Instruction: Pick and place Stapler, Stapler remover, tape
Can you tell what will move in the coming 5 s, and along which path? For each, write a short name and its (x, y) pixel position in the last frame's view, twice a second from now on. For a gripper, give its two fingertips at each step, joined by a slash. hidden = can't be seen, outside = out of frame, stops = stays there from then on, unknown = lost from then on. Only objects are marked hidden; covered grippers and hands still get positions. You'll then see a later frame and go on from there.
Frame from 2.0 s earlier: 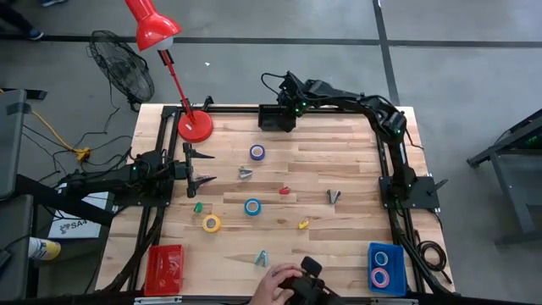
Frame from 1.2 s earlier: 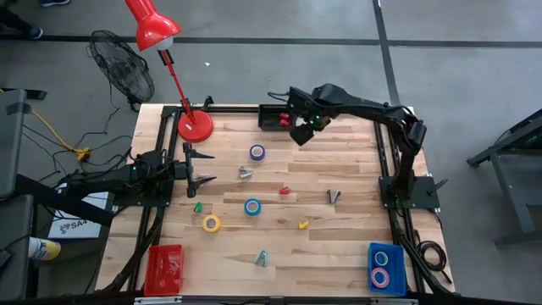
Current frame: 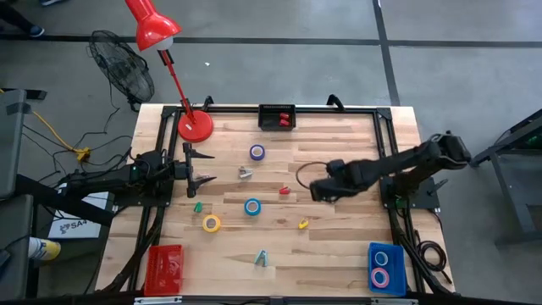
grey stapler: (334, 197) hidden hidden hidden hidden hidden hidden hidden hidden hidden (263, 163)
robot's left gripper: (215, 159)/(217, 178) (215, 159)/(217, 178) (215, 159)/(217, 178) (215, 159)/(217, 178) (215, 159)/(217, 178) (215, 159)/(217, 178) (215, 159)/(216, 178) (210, 156)/(210, 176) (208, 146)/(207, 165) (218, 143)/(219, 160) (253, 148)/(250, 169)
robot's right gripper: (329, 189)/(338, 187) (331, 199)/(341, 199) (328, 197)/(342, 199) (324, 198)/(338, 199) (329, 199)/(339, 199) (333, 200)/(337, 200) (317, 202)/(321, 201) (291, 189)/(294, 186) (280, 179)/(282, 175) (268, 177)/(268, 173) (265, 169)/(265, 165)

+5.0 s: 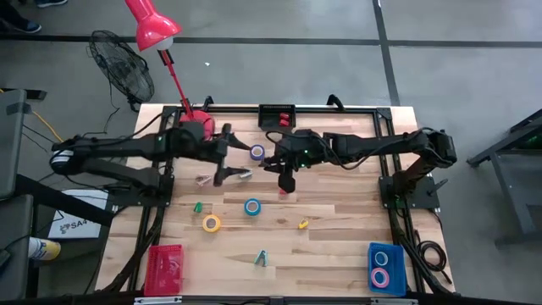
robot's left gripper: (253, 148)/(250, 169) (264, 148)/(258, 168) (268, 146)/(264, 166) (268, 144)/(267, 164) (270, 147)/(269, 163) (269, 149)/(268, 159) (268, 150)/(268, 155) (266, 151)/(265, 156) (231, 175)/(230, 180) (200, 208)/(199, 213) (173, 239)/(174, 244)
robot's right gripper: (265, 169)/(265, 165) (266, 165)/(267, 161) (267, 158)/(268, 154) (266, 157)/(266, 152) (268, 157)/(268, 152) (268, 158)/(269, 153) (268, 158)/(269, 154) (274, 160)/(276, 151) (286, 159)/(288, 150) stops

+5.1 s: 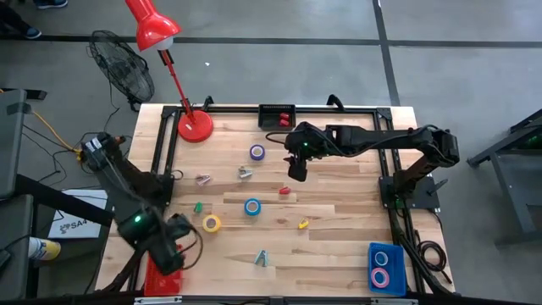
robot's left gripper: (168, 245)/(170, 250) (160, 255)/(164, 259) (166, 257)/(170, 261) (166, 260)/(171, 265) (156, 252)/(167, 264) (173, 235)/(184, 247) (182, 195)/(190, 210) (193, 173)/(200, 190) (200, 166)/(204, 184) (201, 168)/(204, 185) (198, 171)/(201, 187)

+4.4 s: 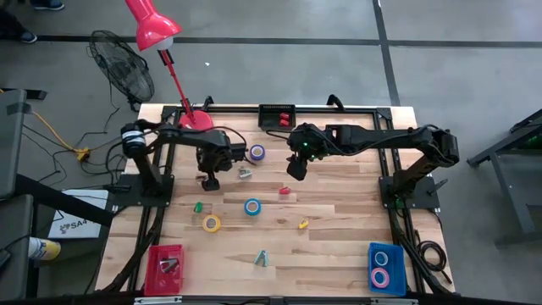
robot's left gripper: (202, 168)/(205, 186) (199, 171)/(201, 188) (198, 176)/(199, 186) (198, 179)/(198, 183) (195, 176)/(195, 181) (185, 185)/(185, 190) (167, 213)/(165, 218) (164, 245)/(162, 251) (159, 262)/(156, 268) (166, 274)/(163, 280) (161, 273)/(157, 279)

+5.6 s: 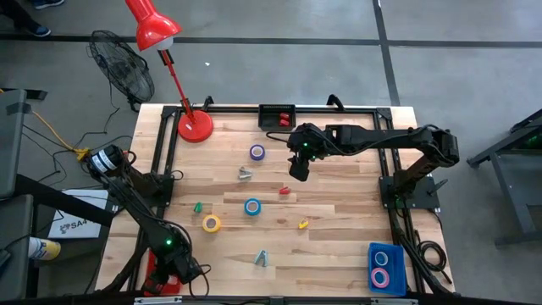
red staple remover: (285, 191) (285, 191) (285, 191) (285, 191) (285, 191) (285, 191) (285, 191) (285, 191) (286, 186) (290, 175) (290, 140)
robot's left gripper: (161, 276)/(156, 284) (160, 274)/(154, 285) (170, 257)/(166, 269) (192, 231)/(190, 243) (197, 205)/(197, 217) (195, 195)/(196, 207) (197, 193)/(198, 205) (197, 193)/(198, 205) (197, 193)/(198, 205) (200, 187)/(203, 198) (215, 161)/(220, 172)
robot's right gripper: (289, 160)/(292, 151) (289, 160)/(292, 151) (287, 159)/(290, 151) (282, 163)/(284, 153) (270, 168)/(271, 158) (283, 182)/(283, 171) (287, 195)/(283, 184) (289, 197)/(286, 187) (289, 194)/(288, 190) (293, 183)/(293, 180) (290, 144)/(291, 141)

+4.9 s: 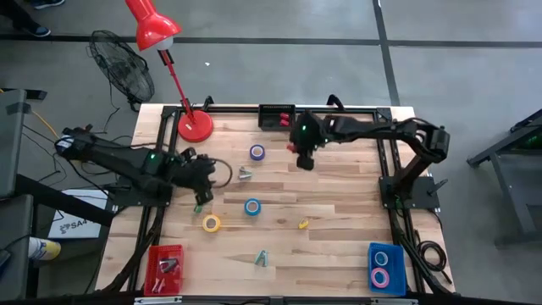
red staple remover: (291, 147) (283, 113) hidden hidden (281, 122) stops
robot's left gripper: (212, 169)/(216, 179) (225, 131)/(229, 142) (224, 116)/(228, 127) (225, 115)/(228, 126) (225, 115)/(228, 126) (227, 118)/(230, 129) (225, 119)/(230, 129) (223, 125)/(227, 135) (224, 130)/(227, 140) (225, 131)/(227, 142) (223, 134)/(224, 145)
robot's right gripper: (293, 152)/(294, 149) (282, 118)/(284, 116) (283, 113)/(286, 112) (284, 118)/(287, 117) (282, 118)/(289, 117) (284, 121)/(288, 118) (291, 129)/(293, 124) (299, 143)/(303, 137) (310, 169)/(316, 162) (316, 198)/(317, 189) (310, 211)/(305, 202)

